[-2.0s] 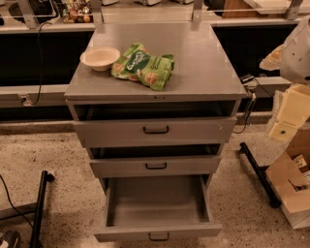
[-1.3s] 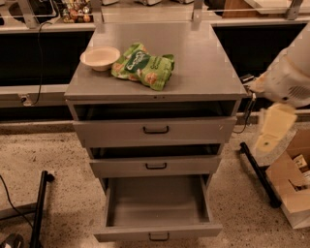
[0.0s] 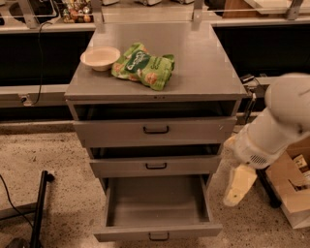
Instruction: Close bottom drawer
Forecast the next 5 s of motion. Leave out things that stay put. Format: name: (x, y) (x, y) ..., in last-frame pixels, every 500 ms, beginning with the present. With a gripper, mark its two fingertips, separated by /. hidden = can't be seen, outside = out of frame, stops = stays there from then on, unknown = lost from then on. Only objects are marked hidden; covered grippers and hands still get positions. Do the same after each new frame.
robot gripper with yellow fingers: (225, 144)/(228, 203) (213, 163)/(216, 220) (210, 167)/(216, 223) (203, 182)/(207, 237) (200, 187)/(203, 241) (190, 193)/(194, 244) (183, 201)/(188, 246) (182, 205)/(188, 246) (180, 209)/(189, 246) (186, 210)/(188, 246) (187, 212)/(186, 246)

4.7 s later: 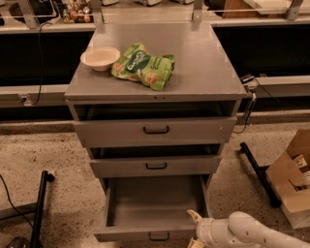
grey drawer with black handle: (157, 209) (157, 209) (157, 209) (157, 209) (157, 209) (157, 209) (157, 209) (157, 209) (157, 208) (157, 203) (157, 200)
robot gripper with yellow fingers: (187, 211)/(187, 246) (186, 213)/(186, 246) (183, 218)/(183, 246) (180, 229)/(179, 240) (179, 235)/(179, 237) (177, 234)/(177, 237) (178, 234)/(177, 237) (177, 235)/(177, 237) (176, 233)/(175, 235) (176, 227)/(175, 230) (175, 224)/(175, 227)

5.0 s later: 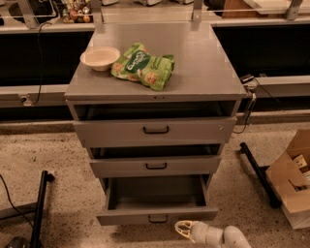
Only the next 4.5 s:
grey drawer with black handle: (157, 200) (157, 200) (157, 200) (157, 197) (156, 193) (156, 190) (156, 187) stops
robot gripper with yellow fingers: (175, 224)/(175, 227) (173, 225)/(173, 228) (171, 222)/(171, 225) (172, 216)/(172, 218) (173, 208)/(173, 210) (175, 200)/(174, 203) (178, 194)/(177, 196) (180, 191)/(180, 194) (181, 194)/(180, 196) (181, 197)/(181, 199)

